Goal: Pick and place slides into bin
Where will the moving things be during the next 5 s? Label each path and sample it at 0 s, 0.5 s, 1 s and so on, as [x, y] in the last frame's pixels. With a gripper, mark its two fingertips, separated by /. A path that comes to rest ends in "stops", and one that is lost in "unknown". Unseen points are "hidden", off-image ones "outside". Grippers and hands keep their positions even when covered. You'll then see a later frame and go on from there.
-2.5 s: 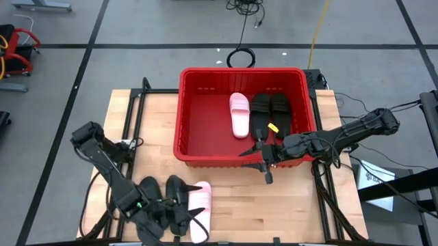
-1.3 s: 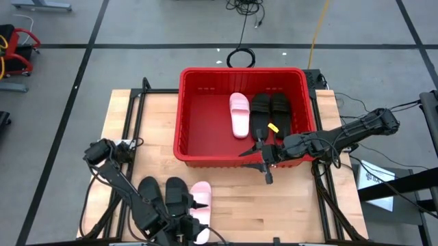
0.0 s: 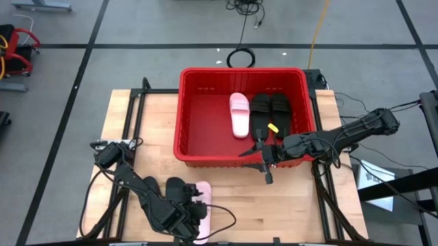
pink slide sandal: [200, 212] [200, 212] [200, 212] [198, 211] [197, 214] [196, 218] [191, 212] [183, 198] [182, 175] [192, 140] [197, 113]
left gripper: [203, 193]/[204, 213] [204, 190]/[204, 207] [204, 191]/[205, 203] [201, 194]/[201, 201] [200, 199]/[200, 205] [200, 202]/[200, 208] [198, 194]/[197, 200] [190, 181]/[189, 186] [193, 155]/[192, 160] [199, 123]/[198, 127] [205, 96]/[204, 100]
right gripper: [239, 156]/[241, 165] [239, 156]/[241, 165] [239, 156]/[241, 165] [239, 156]/[241, 165] [239, 156]/[241, 166] [239, 156]/[241, 166] [240, 156]/[241, 166] [239, 156]/[241, 166] [239, 155]/[241, 165] [241, 149]/[241, 157] [250, 111]/[249, 119]

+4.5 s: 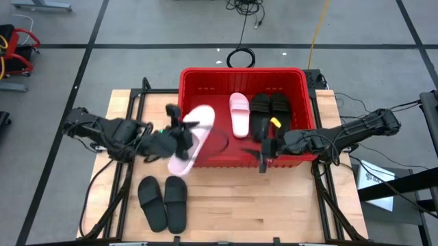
pink slide sandal: [192, 140] [197, 113] [206, 90] [214, 98] [218, 102] [219, 105] [219, 109] [219, 111] [220, 112] stops
left gripper: [199, 123]/[198, 127] [205, 96]/[204, 100] [208, 72]/[207, 76] [215, 81]/[215, 85] [220, 86]/[219, 91] [221, 90]/[220, 95] [222, 95]/[222, 99] [222, 97]/[222, 102] [222, 96]/[221, 104] [223, 96]/[223, 107] [223, 96]/[223, 109]
right gripper: [241, 149]/[241, 157] [250, 111]/[249, 119] [255, 94]/[252, 103] [255, 87]/[252, 98] stops

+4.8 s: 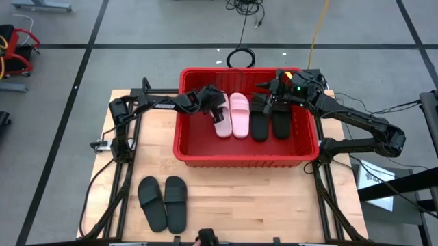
left gripper: [223, 96]/[224, 108] [222, 96]/[222, 109] [221, 92]/[222, 104] [220, 93]/[221, 107] [215, 90]/[214, 105] [206, 103]/[206, 118] [196, 120]/[198, 135] [187, 145]/[190, 161] [185, 167]/[189, 180] [178, 186]/[181, 199] [174, 195]/[176, 208]
right gripper: [255, 85]/[252, 94] [255, 85]/[252, 94] [254, 85]/[251, 95] [254, 88]/[251, 97] [253, 89]/[251, 98] [251, 101]/[250, 110] [248, 115]/[248, 126] [250, 135]/[250, 147] [249, 147]/[252, 156] stops

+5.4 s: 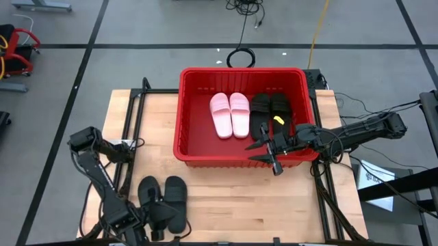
left gripper: [171, 202]/[172, 216] [170, 200]/[171, 214] [168, 198]/[170, 212] [169, 196]/[171, 209] [171, 192]/[174, 205] [174, 187]/[177, 201] [174, 188]/[176, 198] [174, 189]/[176, 196] [174, 190]/[175, 195] stops

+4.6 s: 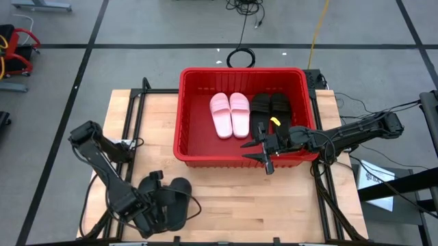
black slide sandal: [177, 204] [173, 208] [170, 190] [178, 153] [189, 121] [201, 105] [203, 103] [200, 102] stops
left gripper: [174, 193]/[174, 198] [175, 192]/[175, 197] [172, 174]/[171, 179] [175, 137]/[175, 141] [188, 106]/[187, 110] [204, 93]/[202, 97] stops
right gripper: [240, 147]/[242, 155] [240, 147]/[242, 155] [240, 146]/[242, 155] [247, 122]/[245, 132] [253, 99]/[251, 109] [257, 91]/[253, 101] stops

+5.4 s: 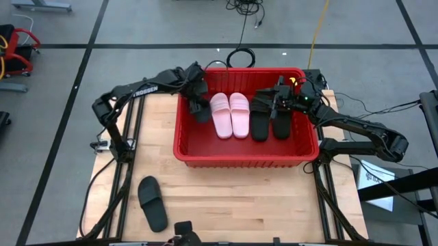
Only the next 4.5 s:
left gripper: [202, 93]/[201, 97] [203, 92]/[202, 97] [204, 92]/[203, 98] [204, 89]/[199, 101] [201, 86]/[197, 99] [199, 83]/[194, 97] [196, 83]/[193, 98] [190, 104]/[189, 119] [181, 128]/[183, 143] [174, 156]/[176, 170]
right gripper: [255, 90]/[253, 99] [255, 92]/[252, 100] [255, 92]/[252, 100] [254, 92]/[252, 100] [254, 92]/[252, 100] [254, 92]/[252, 100] [254, 92]/[252, 100] [251, 102]/[250, 111] [247, 116]/[248, 125] [247, 134]/[249, 144]

